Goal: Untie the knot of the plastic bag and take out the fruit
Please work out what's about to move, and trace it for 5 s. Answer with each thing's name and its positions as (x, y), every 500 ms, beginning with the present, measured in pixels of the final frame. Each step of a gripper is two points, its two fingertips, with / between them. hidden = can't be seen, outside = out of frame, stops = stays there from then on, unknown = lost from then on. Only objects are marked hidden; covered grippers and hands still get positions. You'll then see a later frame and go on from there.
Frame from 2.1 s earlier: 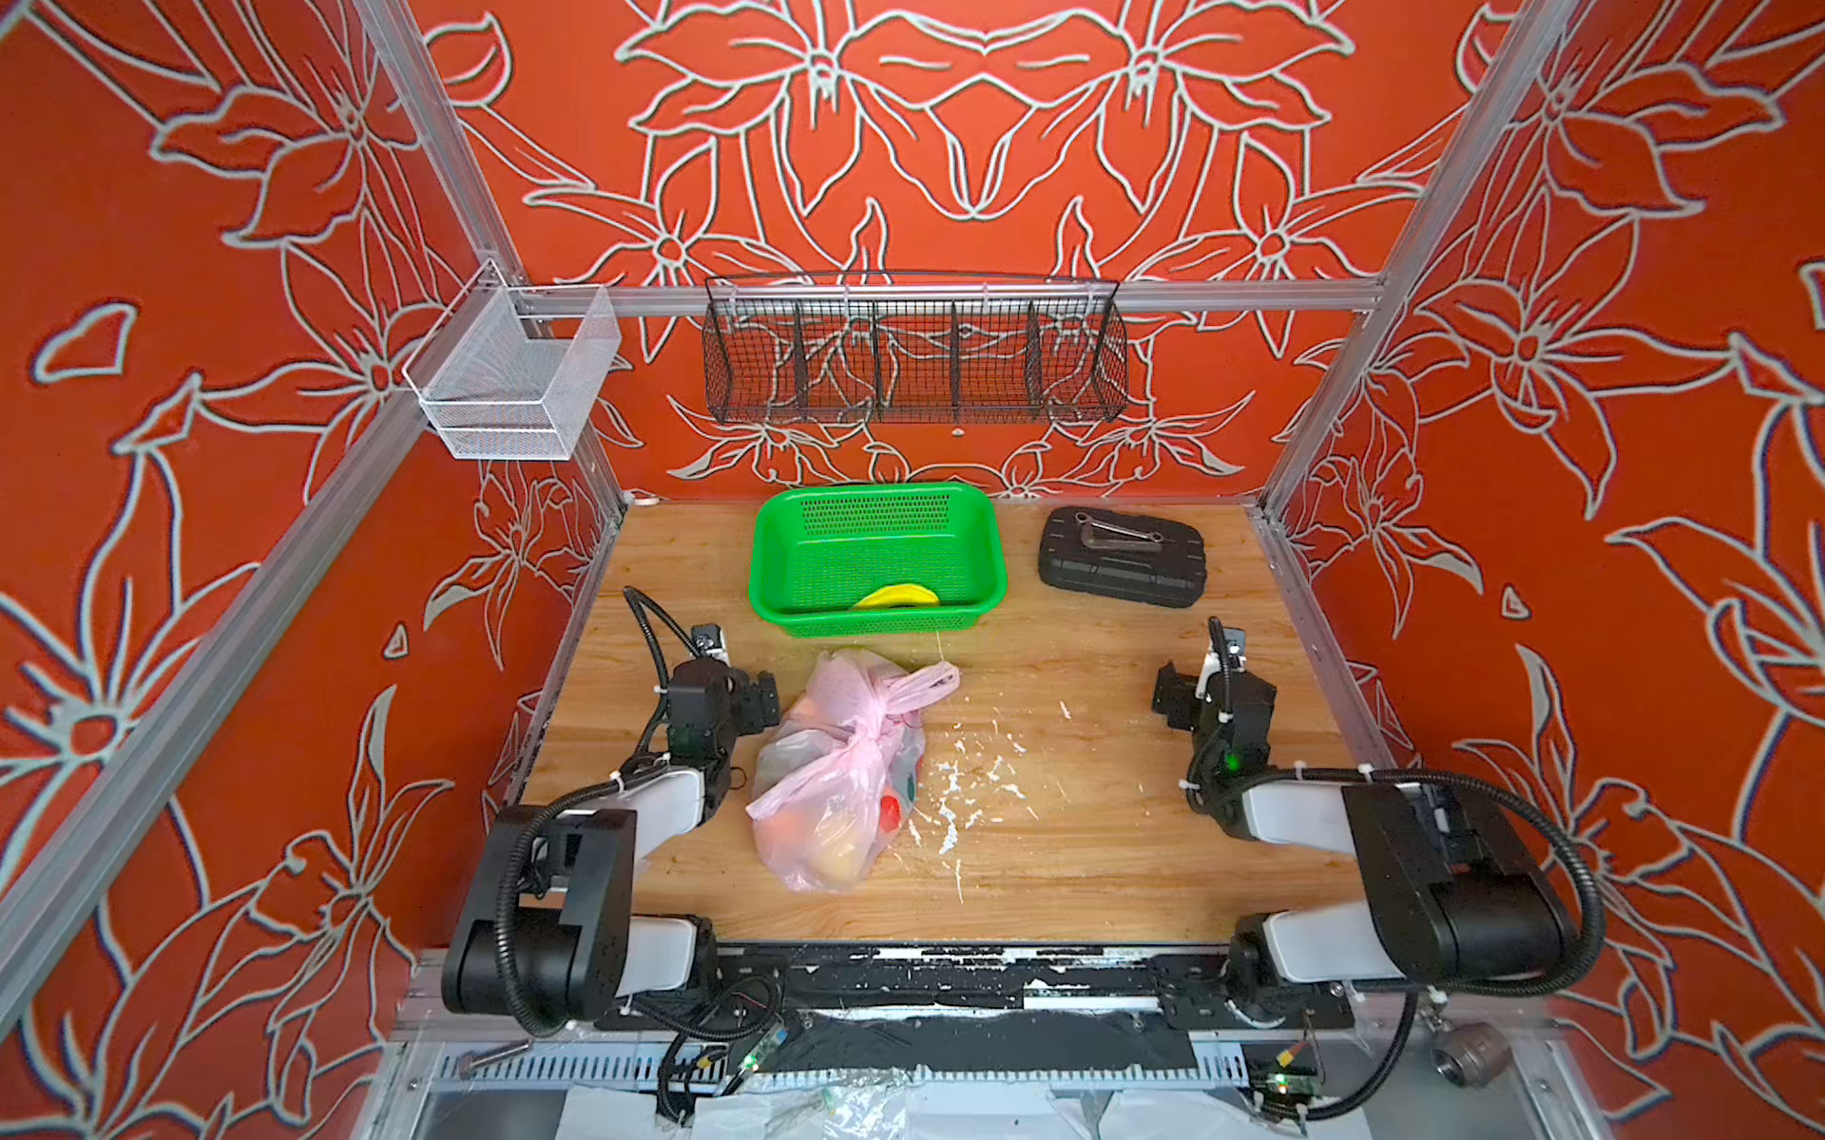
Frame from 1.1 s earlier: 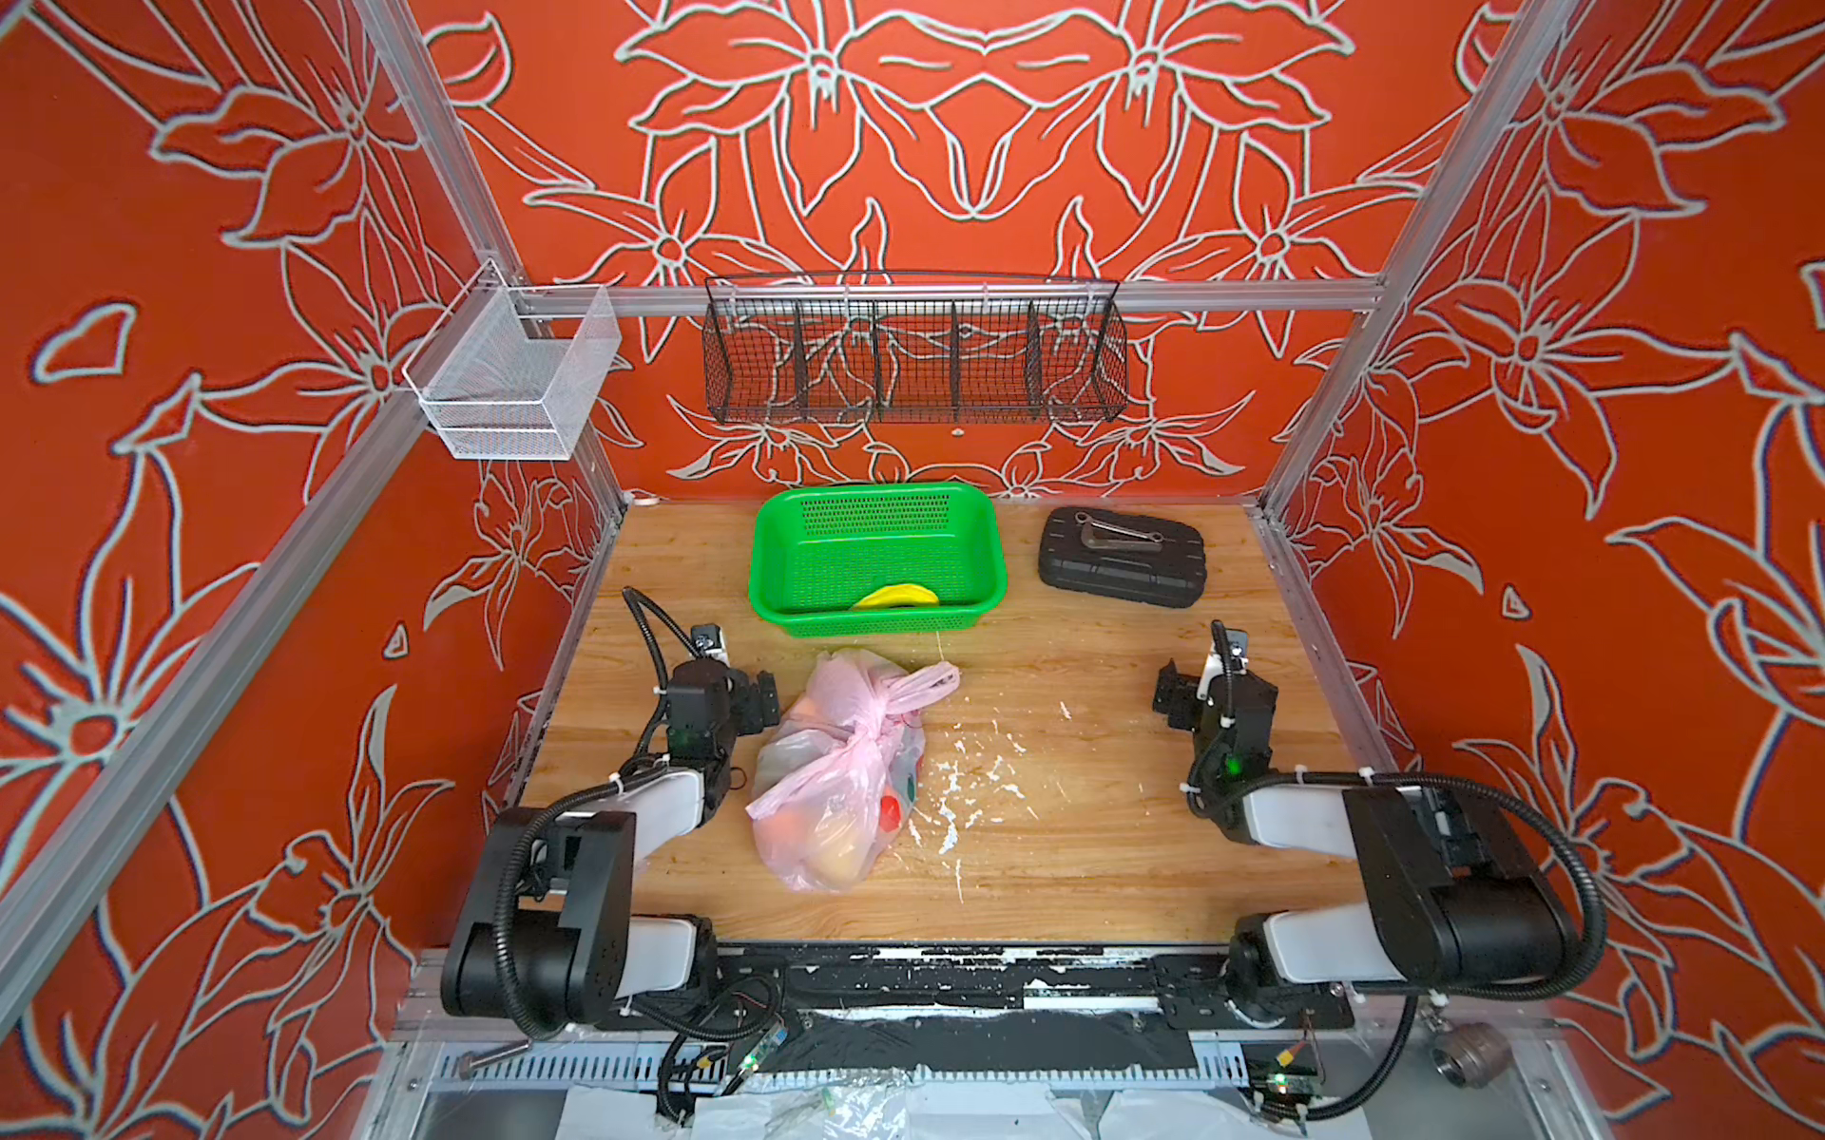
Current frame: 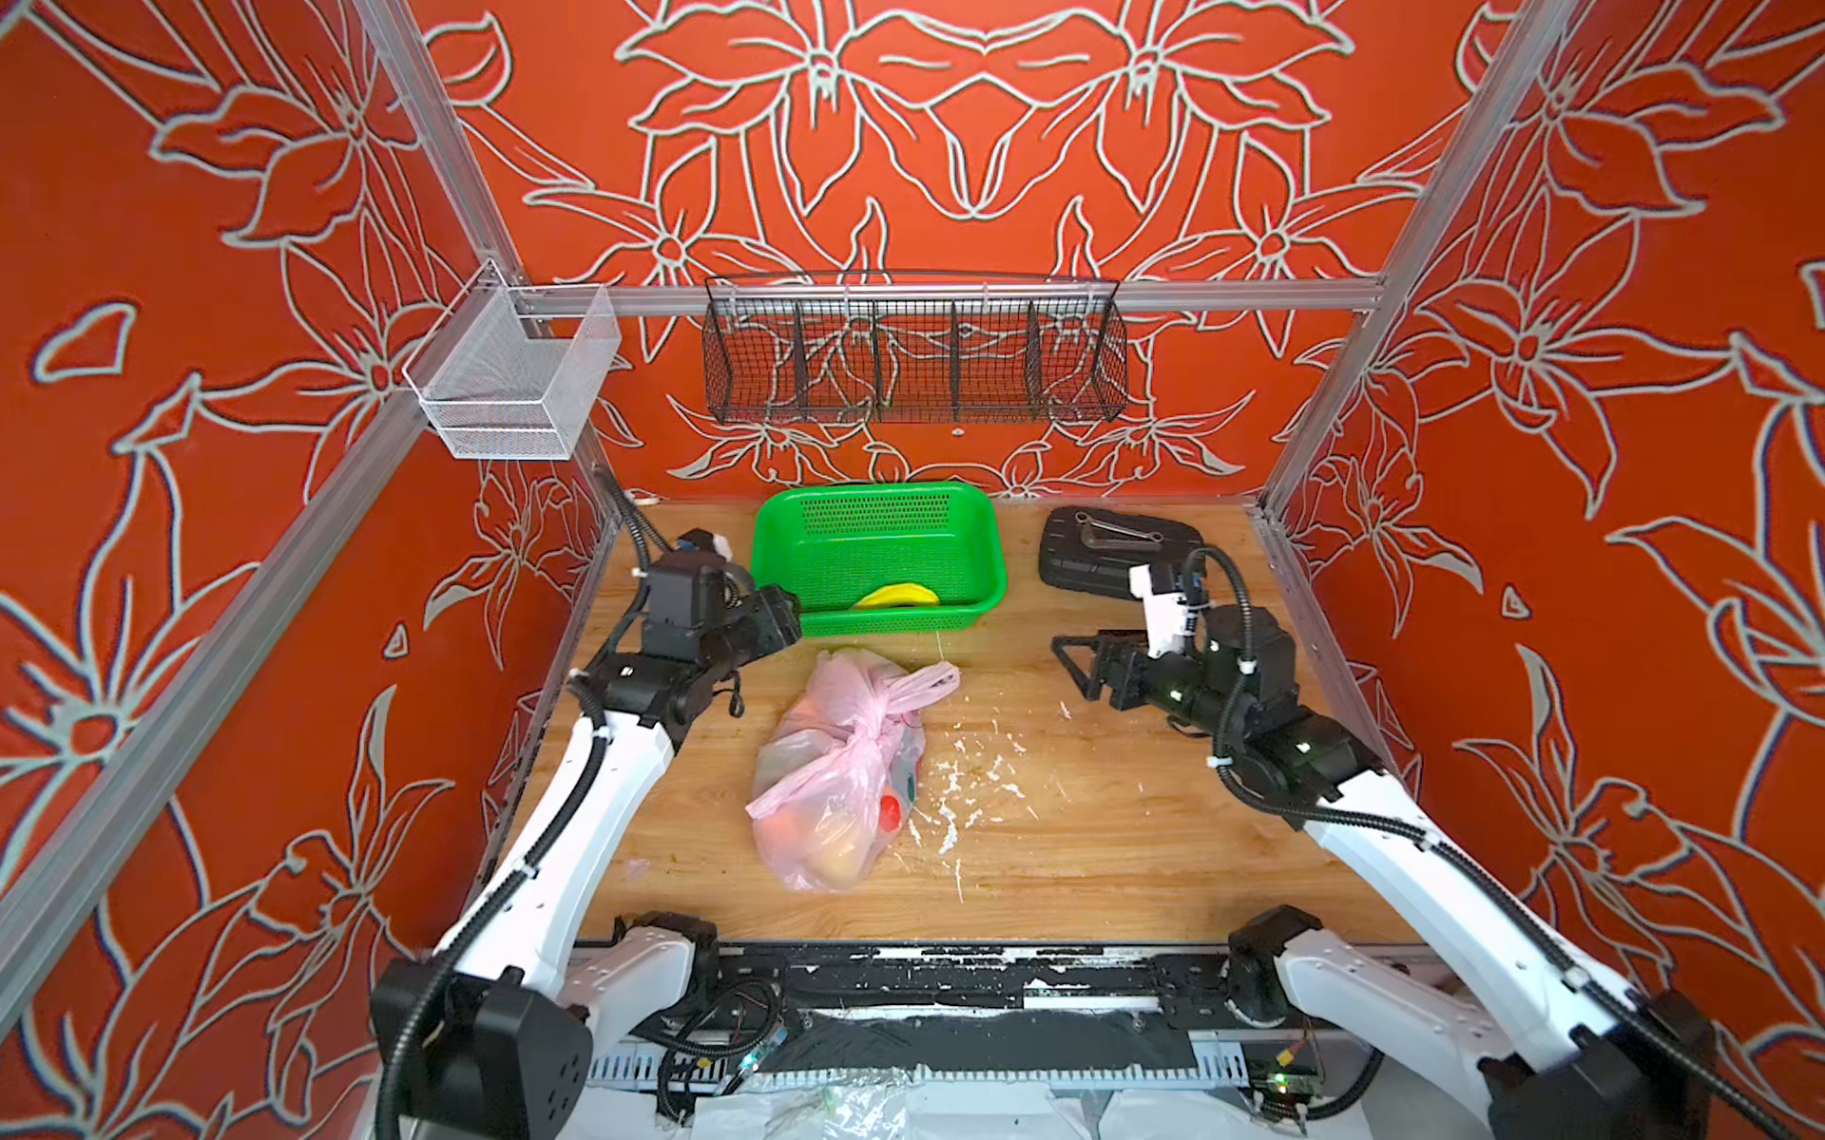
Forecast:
pink plastic bag: (841, 767) (841, 767) (838, 768) (846, 769) (871, 769) (902, 759) stops
left gripper: (798, 601)/(784, 590) (864, 687)/(859, 660) (865, 717)/(864, 691) (847, 718)/(846, 696) (833, 705)/(831, 685) (827, 704)/(825, 687) (846, 709)/(864, 663) (859, 730)/(890, 684) (878, 728)/(905, 694) (878, 690)/(890, 664) (827, 627)/(824, 604)
right gripper: (1086, 693)/(1052, 644) (960, 792)/(922, 754) (903, 793)/(876, 765) (905, 768)/(890, 746) (958, 759)/(949, 736) (1006, 745)/(998, 725) (959, 739)/(932, 697) (947, 754)/(928, 723) (960, 747)/(946, 720) (967, 741)/(952, 715) (978, 787)/(950, 758)

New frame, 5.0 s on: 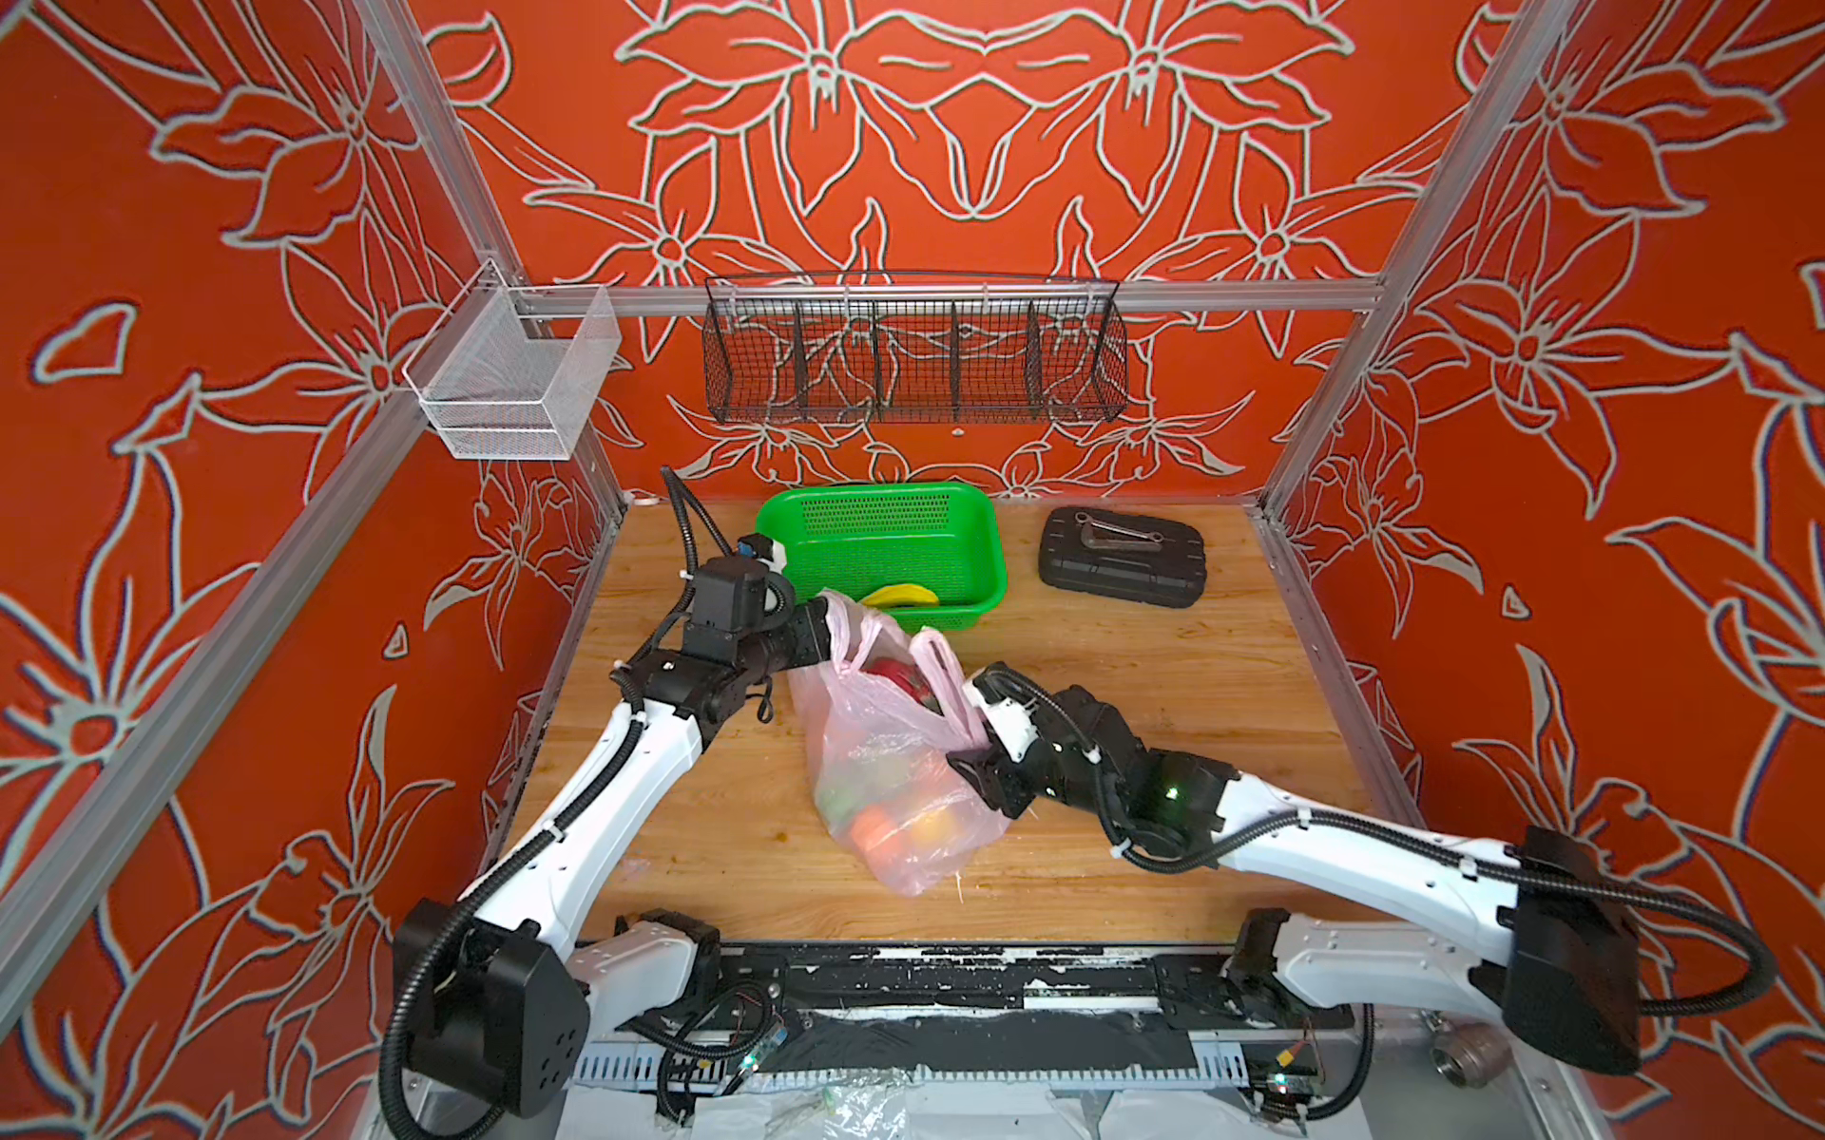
left gripper: (827, 627)/(824, 604) (821, 653)/(827, 618) (850, 680)/(849, 651) (872, 697)/(866, 672) (869, 692)/(864, 669) (867, 691)/(862, 668) (870, 703)/(864, 680) (872, 715)/(864, 692) (855, 762)/(850, 742) (837, 786)/(834, 767) (836, 764)/(837, 742)
right gripper: (978, 787)/(950, 758) (990, 707)/(947, 653) (972, 678)/(940, 639) (966, 675)/(937, 650) (959, 716)/(925, 693) (928, 868)/(876, 858) (935, 858)/(884, 834) (943, 789)/(908, 747) (970, 736)/(956, 704) (1014, 694)/(1007, 669) (1041, 673)/(1028, 645)

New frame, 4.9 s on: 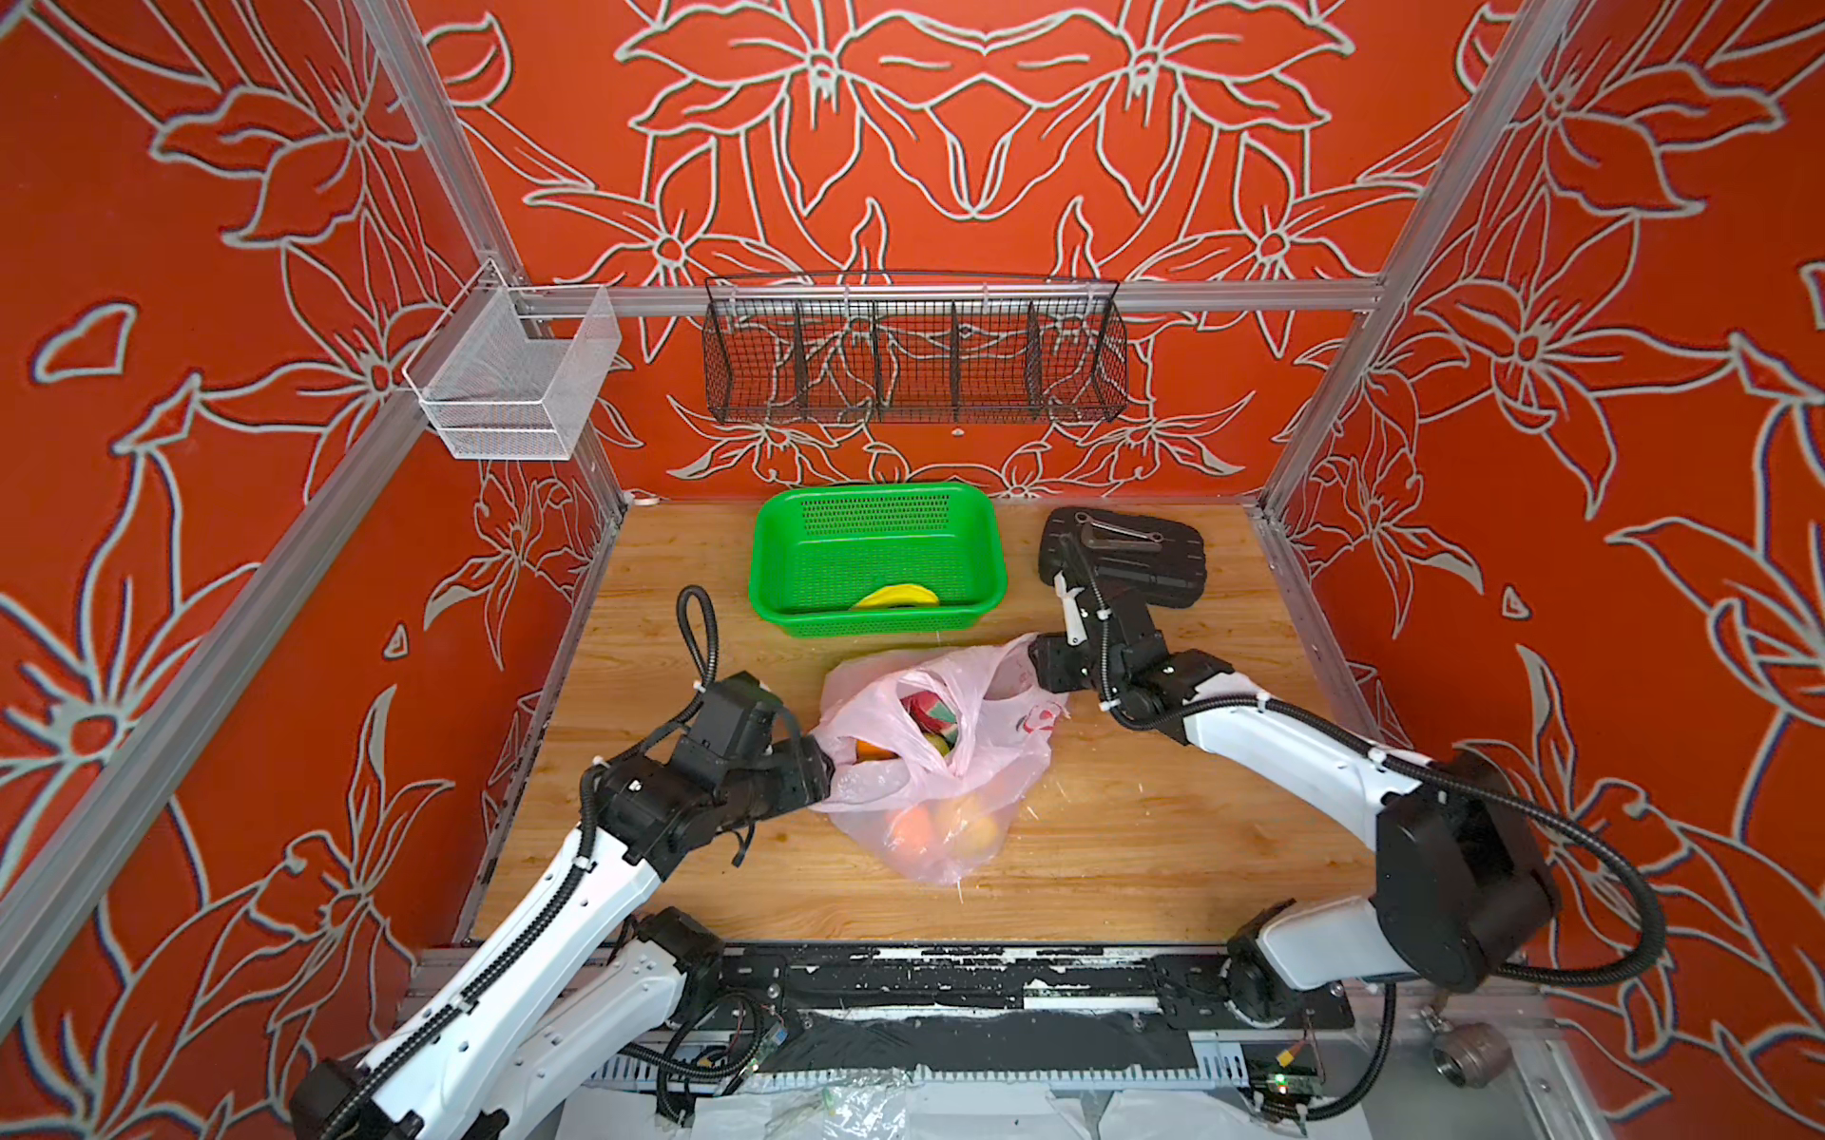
pink plastic bag: (930, 752) (932, 755) (931, 754) (928, 752) (924, 750) (919, 778) (916, 781) stops
left gripper: (830, 781)/(827, 764) (873, 715)/(888, 678) (884, 699)/(896, 670) (867, 672)/(872, 651) (861, 655)/(864, 638) (854, 667)/(857, 650) (862, 667)/(865, 648) (838, 690)/(844, 661) (842, 768)/(848, 746) (854, 794)/(853, 775) (839, 816)/(837, 799)
right gripper: (1041, 673)/(1032, 650) (1034, 710)/(999, 664) (1019, 762)/(973, 719) (1000, 783)/(954, 747) (978, 795)/(930, 769) (990, 912)/(958, 898) (1002, 915)/(952, 887) (950, 818)/(907, 778) (937, 842)/(894, 822) (932, 902)/(881, 887) (918, 864)/(873, 837)

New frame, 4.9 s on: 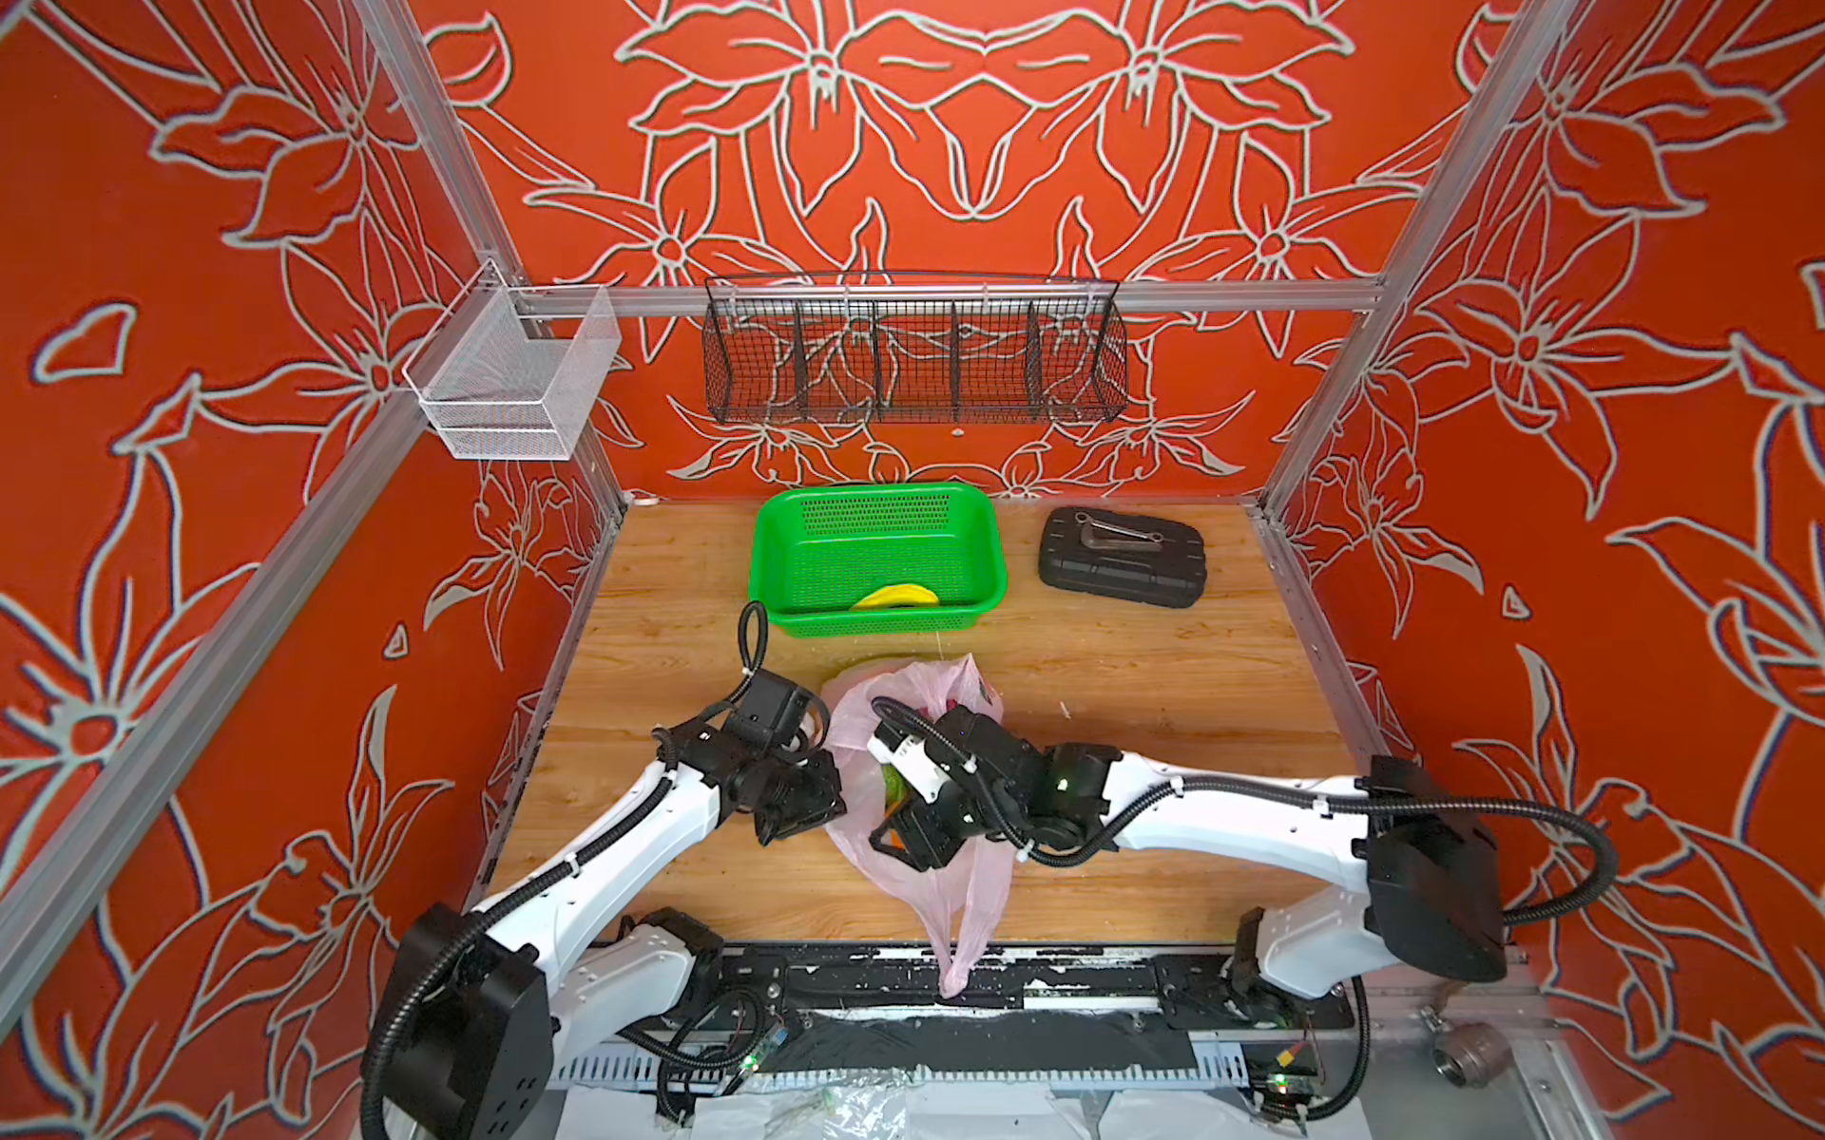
pink plastic bag: (921, 795) (918, 795) (915, 795) (919, 790) (930, 776) (938, 766) (941, 764) (941, 758) (946, 766) (949, 756) (955, 750)
left gripper: (841, 815)/(838, 798) (834, 819)/(832, 801) (828, 823)/(825, 806) (828, 827)/(825, 810) (838, 828)/(837, 811) (847, 829)/(847, 812) (847, 829)/(847, 812) (852, 813)/(852, 796) (855, 804)/(858, 787) (863, 777)/(866, 760) (869, 757)/(872, 739)
right gripper: (921, 866)/(873, 841) (909, 856)/(874, 825) (902, 852)/(876, 817) (911, 847)/(886, 809) (932, 813)/(909, 774) (947, 791)/(927, 749) (925, 782)/(908, 736) (924, 784)/(907, 741) (937, 786)/(923, 746) (960, 797)/(932, 757) (998, 795)/(959, 750)

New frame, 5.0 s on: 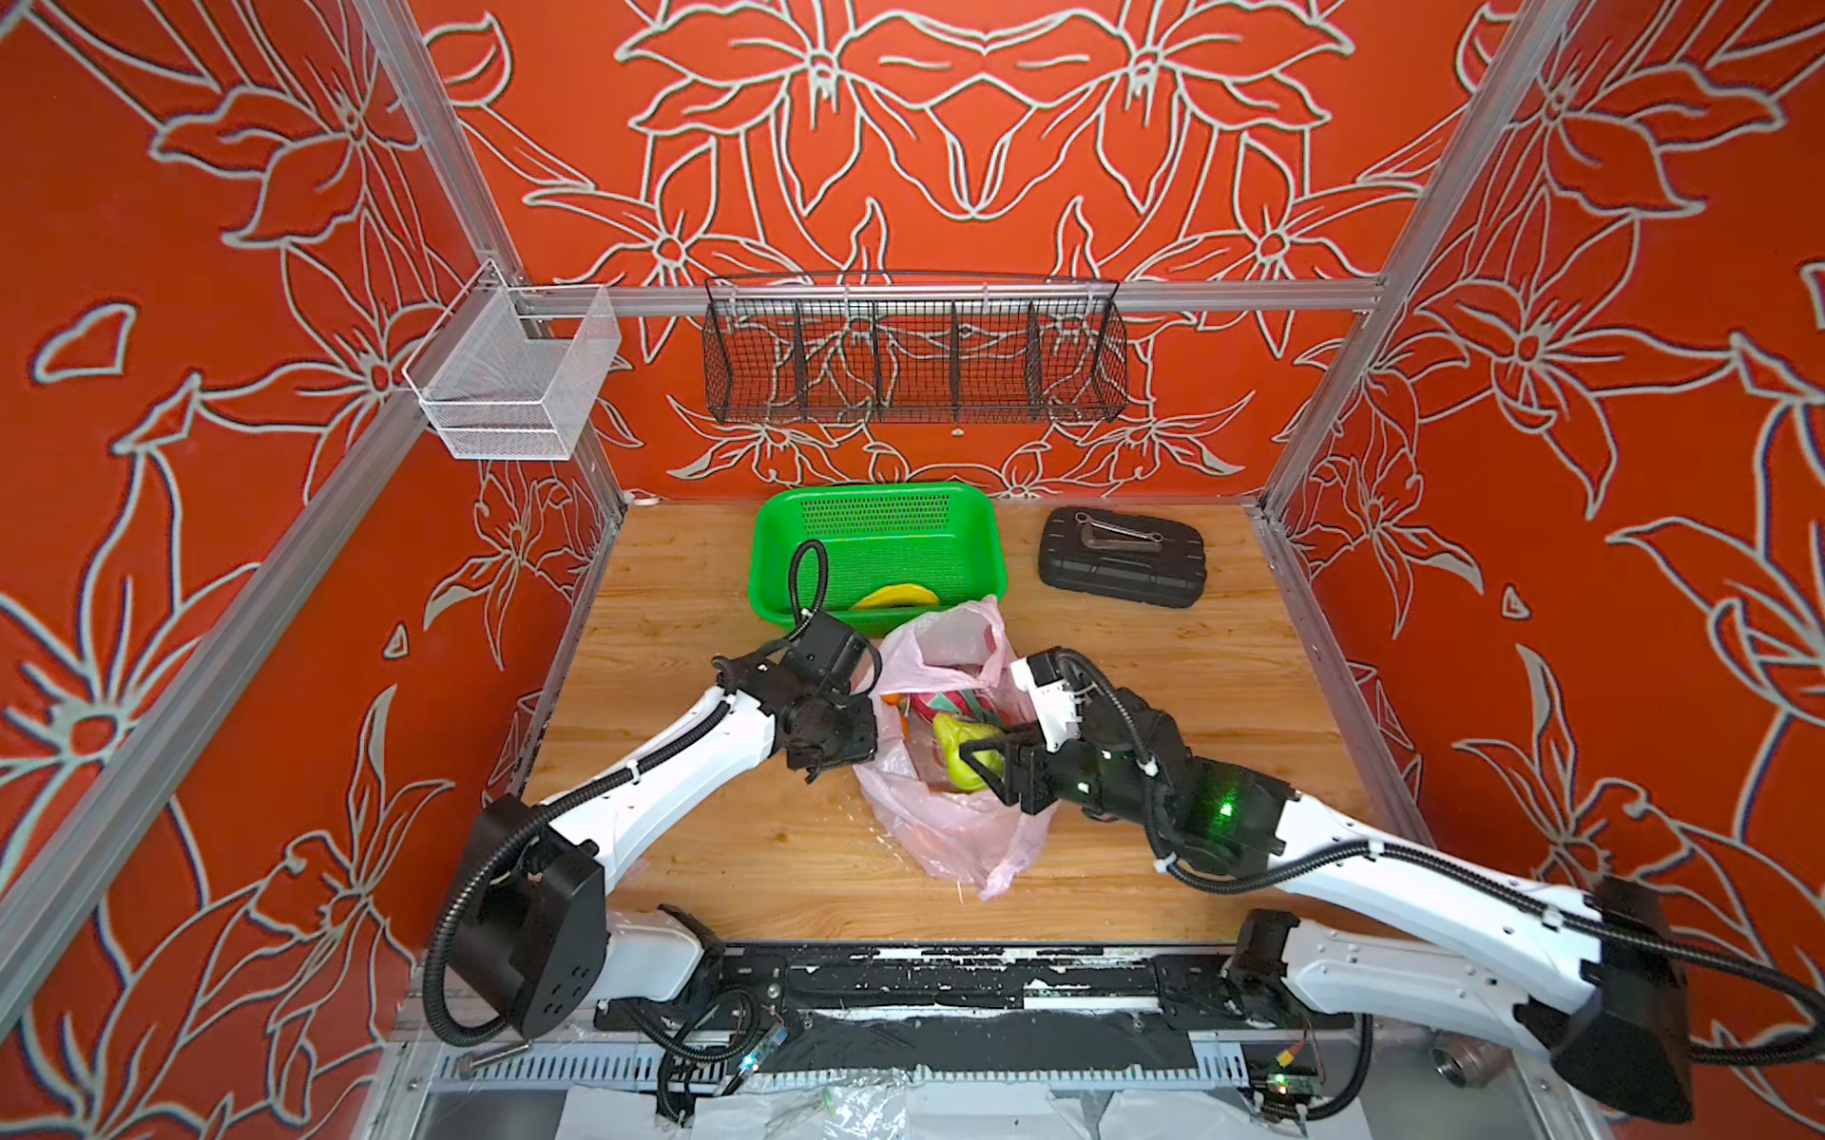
yellow-green pear: (964, 752) (996, 652) (1021, 576) (1015, 567) (1035, 556) (1035, 554) (1028, 558) (1017, 567) (972, 547) (888, 535) (827, 558)
left gripper: (870, 755)/(873, 738) (872, 718)/(885, 683) (890, 701)/(932, 647) (961, 673)/(1015, 621) (987, 630)/(1027, 576) (997, 607)/(1029, 557) (999, 594)/(1030, 547) (996, 587)/(1032, 541) (954, 562)/(982, 519) (876, 548)/(892, 514) (819, 568)/(834, 543)
right gripper: (1001, 795)/(961, 750) (1029, 697)/(994, 649) (1055, 613)/(1027, 567) (1052, 601)/(1024, 556) (1069, 590)/(1044, 544) (1067, 590)/(1042, 546) (1064, 593)/(1037, 550) (1060, 599)/(1032, 554) (1082, 616)/(1052, 559) (1106, 647)/(1072, 580) (1109, 671)/(1073, 605)

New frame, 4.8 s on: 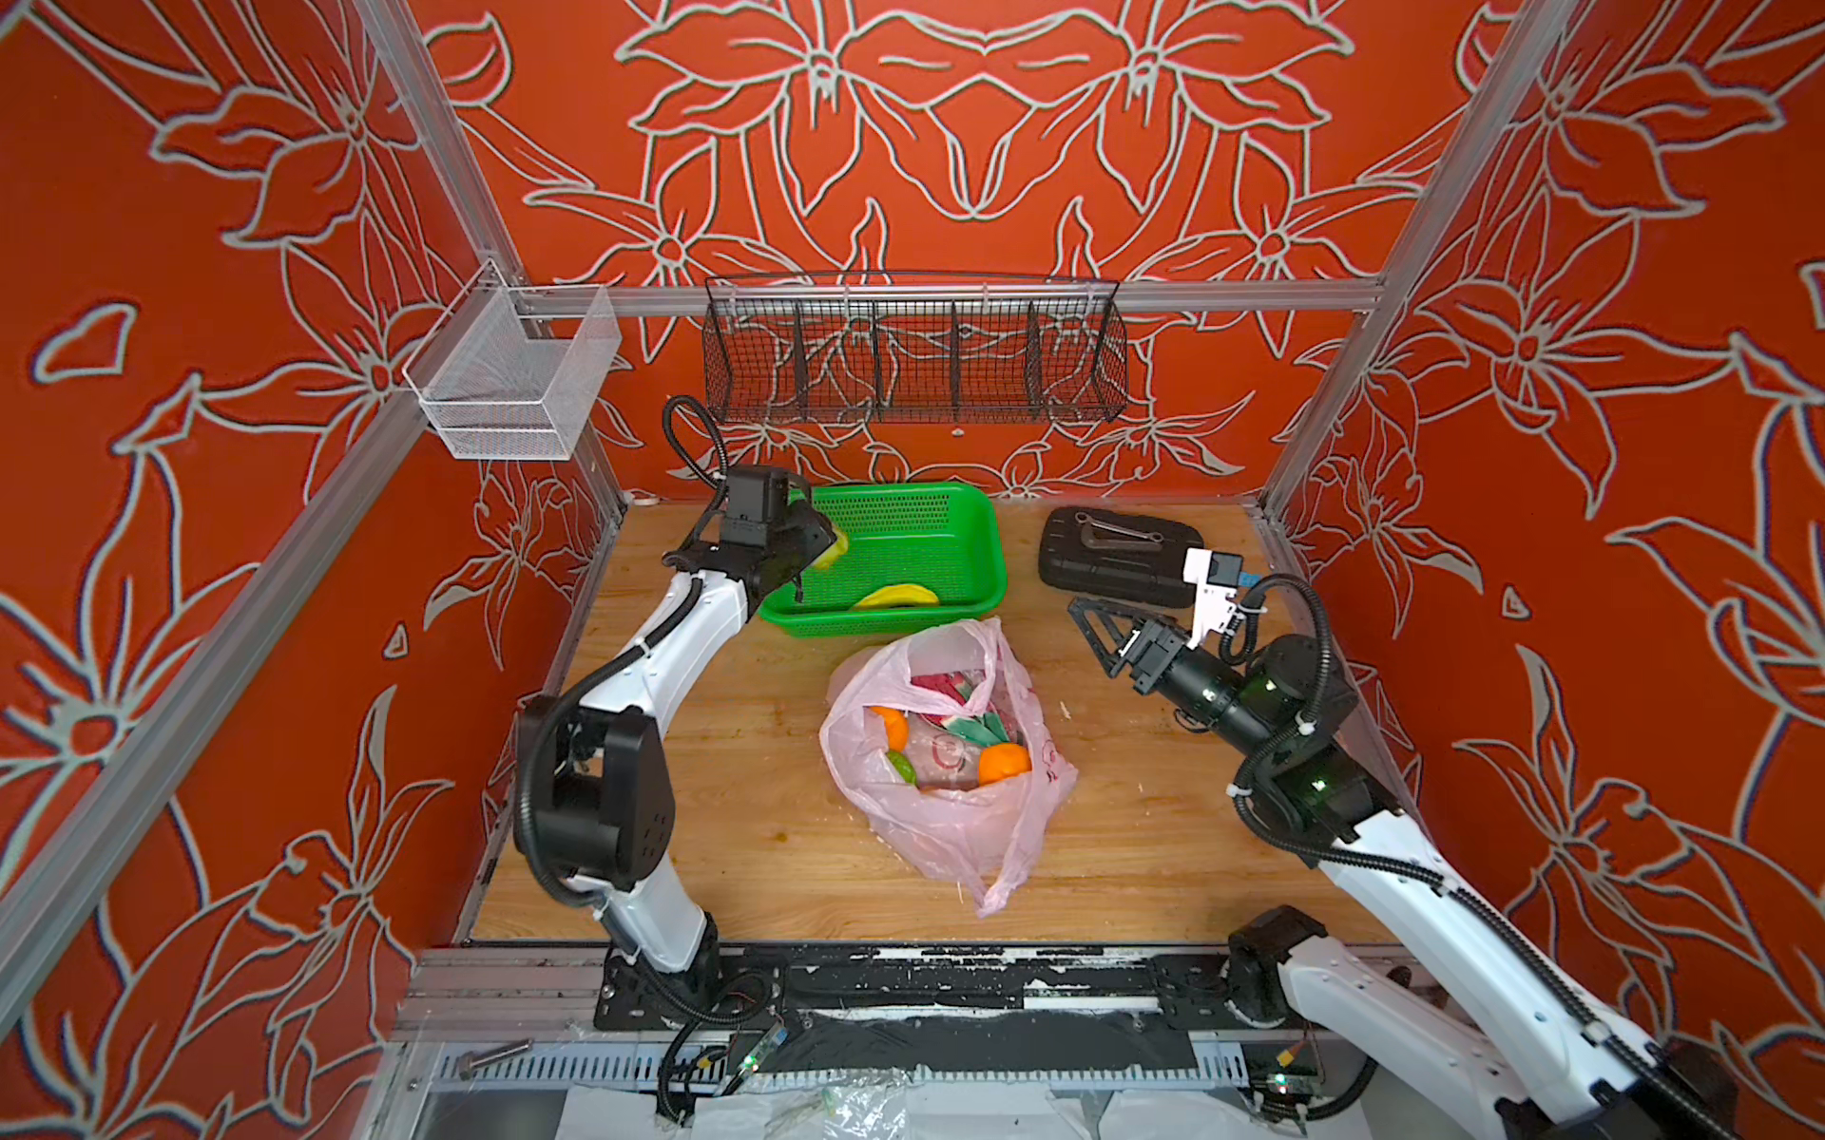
yellow-green pear: (827, 544) (827, 578) (821, 597) stops
left gripper: (821, 556)/(833, 530) (816, 587)/(836, 564) (805, 605)/(841, 574) (803, 600)/(843, 561) (845, 636)/(865, 600) (866, 730)/(871, 699) (867, 804)/(863, 781) (847, 826)/(847, 809) stops
right gripper: (1109, 670)/(1072, 604) (1109, 673)/(1074, 606) (1105, 678)/(1070, 613) (1068, 712)/(1026, 655) (1008, 792)/(959, 747) (986, 854)/(948, 819) (965, 881)/(935, 850) (935, 830)/(903, 793) (897, 801)/(875, 764) stops

